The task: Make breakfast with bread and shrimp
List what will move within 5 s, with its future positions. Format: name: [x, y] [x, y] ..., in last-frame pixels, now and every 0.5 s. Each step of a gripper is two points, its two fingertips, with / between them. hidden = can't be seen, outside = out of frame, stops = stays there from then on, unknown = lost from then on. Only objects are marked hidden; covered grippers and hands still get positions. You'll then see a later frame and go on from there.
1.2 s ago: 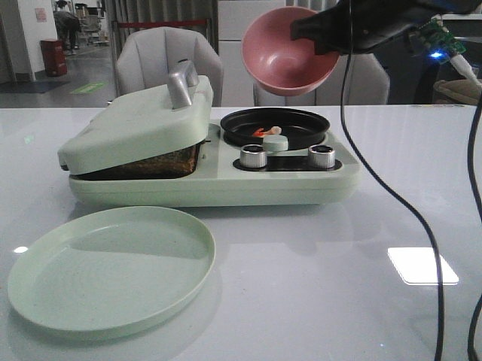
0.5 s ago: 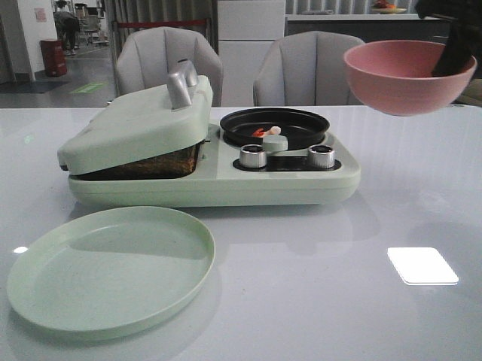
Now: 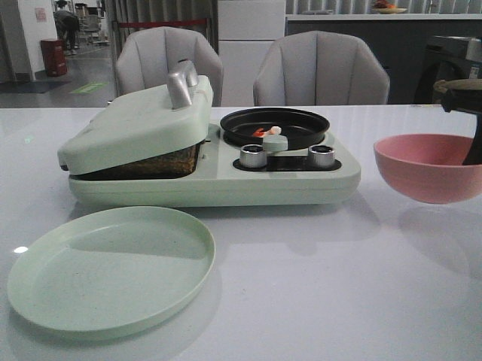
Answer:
pink bowl: [435, 168] [436, 187] stops
robot's right gripper: outside [471, 185]/outside [452, 78]/outside outside outside outside outside stops

